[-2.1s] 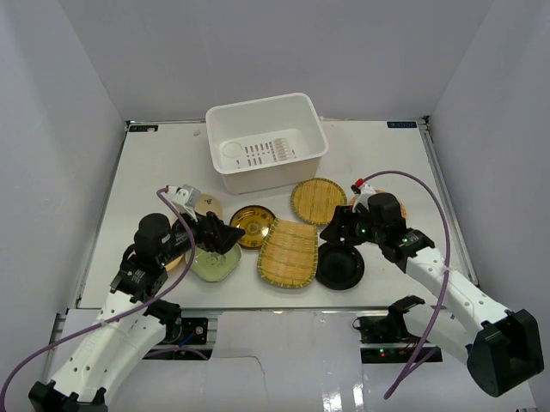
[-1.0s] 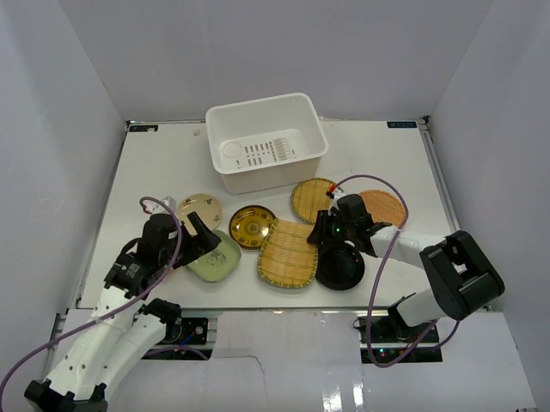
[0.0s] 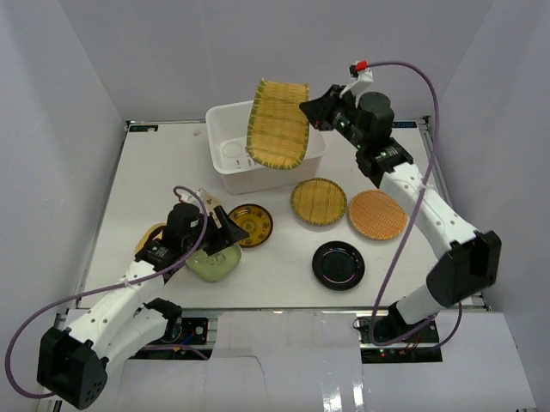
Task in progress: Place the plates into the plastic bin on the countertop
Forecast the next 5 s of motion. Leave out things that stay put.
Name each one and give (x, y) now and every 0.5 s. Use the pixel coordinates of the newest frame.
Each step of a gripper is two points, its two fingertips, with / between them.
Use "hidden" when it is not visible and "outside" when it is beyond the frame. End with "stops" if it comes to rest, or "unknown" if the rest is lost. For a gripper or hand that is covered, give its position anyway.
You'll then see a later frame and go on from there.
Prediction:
fan-shaped bamboo tray: (278, 124) (266, 125) (261, 146) stops
round green-rimmed bamboo plate: (319, 202) (319, 202) (319, 202) (319, 202) (317, 203) (311, 212) (316, 186) (270, 138) (267, 150) stops
robot's left gripper: (233, 242)/(248, 234) (268, 243)/(285, 240) (285, 228)/(303, 226) (292, 218)/(308, 214) (295, 210)/(302, 208) (289, 212)/(291, 212) (291, 181)/(292, 181) (247, 125)/(248, 124) (244, 147)/(254, 141) (235, 144)/(256, 134) (232, 185)/(252, 180)
robot's right gripper: (302, 105)/(302, 105) (280, 114)/(280, 114) (277, 123)/(289, 124) (296, 134)/(311, 134) (312, 196)/(325, 194) (319, 208)/(331, 204) (328, 207)/(341, 201) (322, 212)/(334, 207) (304, 232)/(316, 229) (275, 232)/(287, 232) (266, 223)/(270, 224)

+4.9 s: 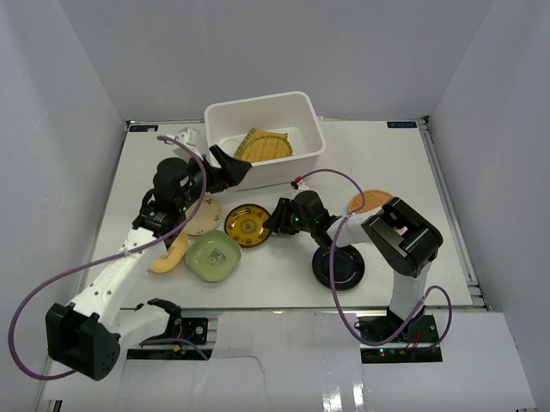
yellow patterned plate with dark rim: (248, 225) (270, 210) (278, 129) (263, 143) (260, 150) (260, 150) (260, 150) (260, 150) (260, 150) hidden hidden
black plate: (338, 265) (338, 265) (338, 265) (338, 265) (338, 266) (336, 259) (313, 205) (275, 134) (270, 145) (258, 149) (258, 149)
robot's left gripper: (229, 170)/(250, 165) (249, 235)/(265, 235) (273, 255)/(289, 256) (291, 266)/(308, 268) (309, 262)/(323, 264) (317, 257)/(317, 257) (289, 195)/(289, 195) (253, 136)/(253, 136) (245, 147)/(252, 144) (230, 137)/(253, 128) (196, 184)/(221, 179)
robot's right gripper: (264, 223)/(271, 224) (295, 207)/(295, 207) (301, 118)/(301, 118) (283, 138)/(283, 138) (283, 137)/(299, 135) (313, 184)/(326, 180) (353, 190)/(353, 190) (336, 216)/(336, 216) (327, 228)/(328, 228) (306, 239)/(315, 237) (256, 247)/(269, 240)

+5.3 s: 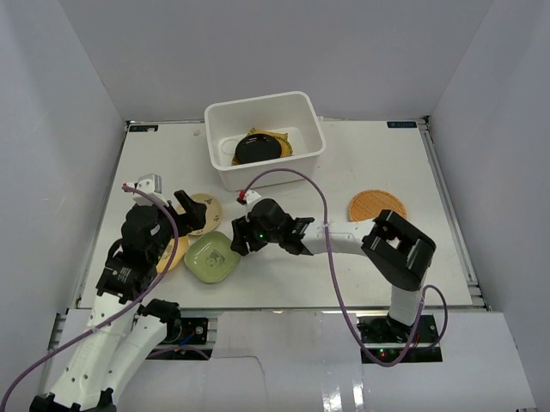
green square dish: (212, 257) (222, 251) (246, 173) (263, 131) (260, 143) (256, 147) stops
yellow square dish: (162, 247) (162, 247) (162, 247) (163, 247) (167, 247) (172, 248) (174, 249) (178, 247) (207, 189) (247, 135) (259, 131)
robot's left gripper: (177, 211)/(204, 204) (171, 222)/(197, 213) (173, 227)/(199, 217) (177, 238)/(198, 229) (174, 245)/(188, 237) (177, 234)/(193, 226) (189, 242)/(201, 237) (200, 236)/(200, 236) (218, 185)/(218, 185) (266, 107)/(266, 107) (286, 129)/(287, 129)
robot's right gripper: (232, 246)/(244, 239) (238, 245)/(238, 245) (274, 153)/(274, 153) (284, 127)/(284, 127) (279, 136)/(289, 133) (282, 135)/(294, 131) (306, 176)/(320, 173) (383, 200)/(405, 212) (394, 227)/(409, 244) (384, 222)/(390, 232) (382, 227)/(383, 228)

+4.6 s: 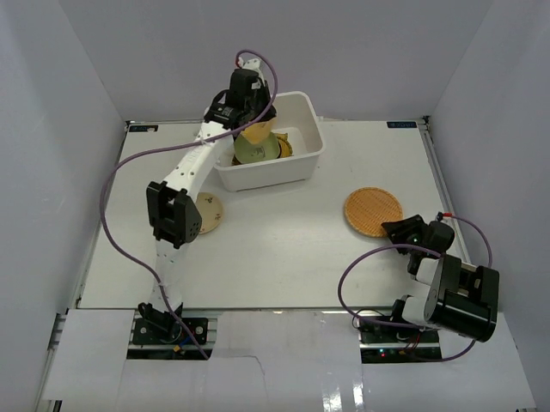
yellow square dish: (259, 123) (259, 134) (259, 140) (258, 139) hidden hidden hidden hidden hidden hidden hidden
orange woven plate: (373, 211) (373, 202) (356, 163) (291, 127) (259, 133) (260, 139) stops
cream floral plate: (199, 213) (199, 213) (199, 213) (199, 213) (199, 213) (198, 210) (191, 177) (227, 139) (266, 130) (249, 141) (244, 145)
robot's left gripper: (275, 111)/(275, 111) (280, 128)/(293, 128) (256, 101)/(283, 101) (167, 203)/(187, 186) (171, 230)/(183, 209) (183, 220)/(183, 220) (168, 195)/(168, 195) (212, 139)/(212, 139) (245, 134)/(245, 134) (237, 139)/(257, 127) (230, 122)/(254, 117)
robot's right gripper: (383, 224)/(387, 231) (383, 226)/(383, 226) (390, 186)/(390, 186) (294, 112)/(294, 112) (277, 135)/(287, 138) (288, 121)/(308, 121) (323, 164)/(323, 164) (325, 192)/(325, 192) (326, 192)/(327, 192) (325, 192)/(328, 192) (316, 189)/(336, 185)

